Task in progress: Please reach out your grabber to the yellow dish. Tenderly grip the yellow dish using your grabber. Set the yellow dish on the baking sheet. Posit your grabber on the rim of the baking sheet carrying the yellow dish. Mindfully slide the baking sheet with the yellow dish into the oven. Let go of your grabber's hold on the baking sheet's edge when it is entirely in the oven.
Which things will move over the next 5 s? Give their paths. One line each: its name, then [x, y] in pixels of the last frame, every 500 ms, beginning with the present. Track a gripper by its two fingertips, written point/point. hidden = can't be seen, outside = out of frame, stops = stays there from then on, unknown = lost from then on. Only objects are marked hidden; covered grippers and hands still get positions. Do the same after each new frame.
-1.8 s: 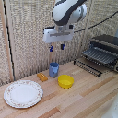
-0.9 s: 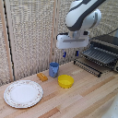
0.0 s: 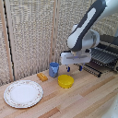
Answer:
yellow dish: [66, 81] [66, 81] [66, 81] [66, 81] [67, 82] [67, 78] [67, 72] [66, 59] [65, 47] [67, 42] [76, 41]
gripper: [81, 68]/[70, 70] [81, 75]/[71, 76] [81, 81]/[71, 82] [81, 81]/[71, 83] [78, 82]/[74, 83] [76, 81]/[75, 81] [76, 72]/[76, 72] [76, 58]/[75, 58] [72, 49]/[72, 49] [75, 44]/[74, 44] [84, 42]/[84, 42]

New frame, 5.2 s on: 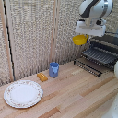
yellow dish: [80, 40] [88, 41] [93, 43] [97, 45] [96, 49] [96, 50] [96, 52] stops
gripper: [88, 42]/[87, 42] [96, 43]/[95, 43] [102, 45]/[101, 45] [105, 47]/[105, 47] [105, 51]/[105, 51] [105, 51]/[105, 51] [109, 50]/[104, 49] [111, 43]/[101, 42] [109, 38]/[98, 38] [107, 35]/[96, 35] [110, 32]/[98, 33]

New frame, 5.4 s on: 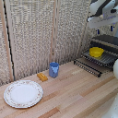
gripper: [113, 29]/[101, 32] [114, 28]/[102, 32] [114, 26]/[103, 32] [111, 26]/[101, 32] [108, 26]/[99, 34] [103, 29]/[96, 38] [94, 38]/[89, 46] [90, 46]/[87, 54] [91, 51]/[89, 59] [93, 53]/[91, 61] [94, 56]/[93, 63]

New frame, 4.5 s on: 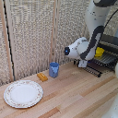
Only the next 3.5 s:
yellow dish: [97, 52] [98, 52] [98, 52] [98, 51] [99, 50] [99, 50] [102, 49] [105, 49]
metal baking sheet: [101, 55] [101, 55] [102, 55] [102, 54] [103, 54] [104, 54] [106, 53] [109, 53]
gripper: [93, 53]/[91, 61] [94, 56]/[93, 63] [94, 57]/[93, 60] [95, 57]/[94, 59] [95, 54]/[94, 56] [96, 54]/[95, 56] [99, 54]/[98, 56] [104, 53]/[102, 55]

